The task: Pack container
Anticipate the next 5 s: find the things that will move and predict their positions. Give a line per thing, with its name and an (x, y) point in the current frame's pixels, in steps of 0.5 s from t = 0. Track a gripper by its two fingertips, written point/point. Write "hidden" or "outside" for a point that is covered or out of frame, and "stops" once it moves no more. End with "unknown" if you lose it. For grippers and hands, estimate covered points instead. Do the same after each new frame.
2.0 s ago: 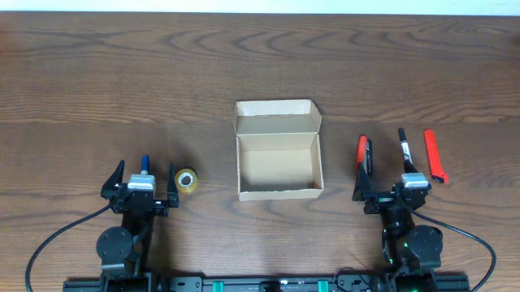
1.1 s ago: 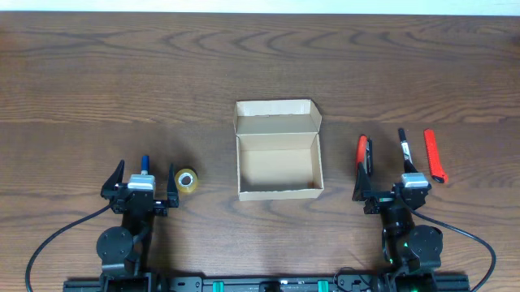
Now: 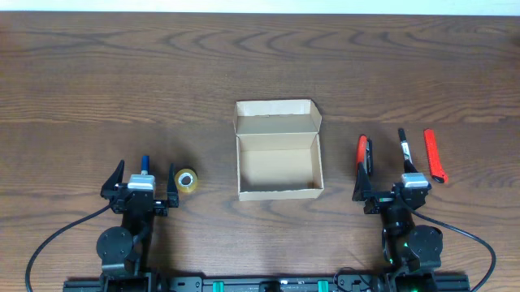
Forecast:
red stapler: (364, 155) (364, 155) (364, 155) (364, 155) (364, 155) (364, 155) (363, 154) (360, 152) (336, 145) (310, 142) (295, 158)
robot's right gripper: (360, 164)/(403, 161) (359, 166)/(398, 167) (369, 155)/(414, 153) (356, 142)/(395, 144) (350, 146)/(385, 149) (346, 155)/(377, 157) (360, 153)/(363, 154) (359, 151)/(362, 151) (356, 124)/(359, 124) (289, 156)/(291, 153) (285, 165)/(286, 161)

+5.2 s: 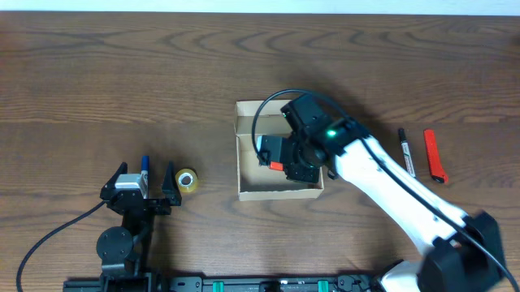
red stapler: (289, 165) (286, 174) stops
robot's right gripper: (287, 167)/(287, 164) (283, 176)/(283, 173) (284, 180)/(284, 163) (319, 104)/(351, 84) (418, 109)/(467, 109) (400, 130)/(431, 129) (391, 148)/(418, 148) (396, 147)/(426, 143) (393, 152)/(420, 147) (391, 159)/(413, 156) (401, 156)/(401, 156)

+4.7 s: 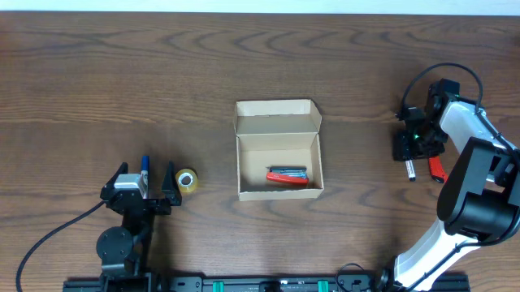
red stapler: (288, 175) (288, 175) (288, 175) (288, 175) (288, 175) (289, 175) (290, 174) (290, 169) (288, 165) stops
black-capped white marker: (406, 154) (401, 154) (386, 76) (281, 117) (275, 152) (280, 152) (286, 151) (286, 144) (288, 140) (286, 147) (286, 147)
open cardboard box: (279, 150) (279, 150) (279, 150) (279, 150) (279, 150) (280, 150) (281, 150) (282, 146) (283, 139) stops
robot's right gripper: (395, 158)/(409, 156) (399, 155)/(399, 155) (382, 74)/(382, 74) (277, 121)/(277, 121) (278, 153)/(278, 153) (286, 163)/(286, 163) (287, 152)/(287, 152) (286, 142)/(286, 142) (288, 145)/(289, 134) (287, 148)/(289, 136) (320, 74)/(350, 47)

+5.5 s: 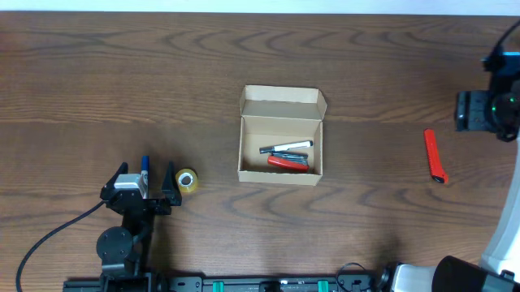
red utility knife: (435, 157) (435, 157) (435, 157) (435, 157) (435, 157) (435, 157) (432, 156) (415, 128) (369, 43) (321, 87) (276, 130)
robot's right gripper: (458, 114)/(503, 116) (433, 143)/(469, 145) (426, 156)/(458, 157) (422, 157)/(451, 158) (421, 154)/(449, 155) (419, 154)/(445, 156) (430, 153)/(431, 153) (419, 132)/(420, 132) (341, 49)/(342, 48) (279, 103)/(279, 102) (272, 131)/(272, 130)

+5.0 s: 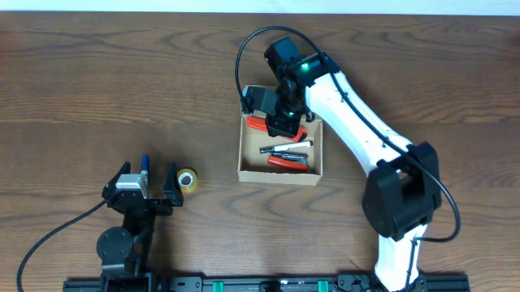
red utility knife: (276, 129) (279, 140) (281, 142) stops
robot's left gripper: (130, 164)/(171, 164) (130, 164)/(171, 164) (130, 164)/(172, 164) (130, 164)/(172, 164) (132, 169)/(173, 168) (98, 173)/(145, 162) (105, 153)/(151, 148) (110, 174)/(152, 167) (122, 178)/(159, 174) (129, 194)/(163, 190) (139, 188)/(153, 186)
robot's right gripper: (272, 130)/(272, 129) (277, 149)/(277, 148) (276, 143)/(276, 142) (277, 153)/(277, 147) (278, 156)/(278, 141) (309, 86)/(332, 52) (425, 62)/(480, 50) (489, 69)/outside (466, 93)/(515, 105) stops

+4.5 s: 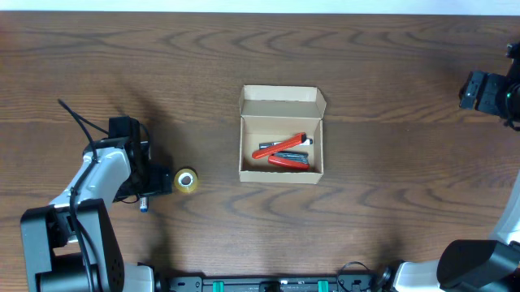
blue-capped white marker: (145, 183) (146, 183) (155, 177) (185, 152) (244, 131) (270, 127) (270, 132) stops
robot's left gripper: (129, 194)/(163, 190) (139, 188)/(153, 186) (157, 186)/(158, 186) (177, 145)/(178, 145) (251, 139)/(251, 140) (266, 116)/(266, 118) (266, 130)/(266, 131) (271, 141)/(271, 143) (267, 140)/(267, 155) (263, 118)/(268, 137) (197, 88)/(220, 107)

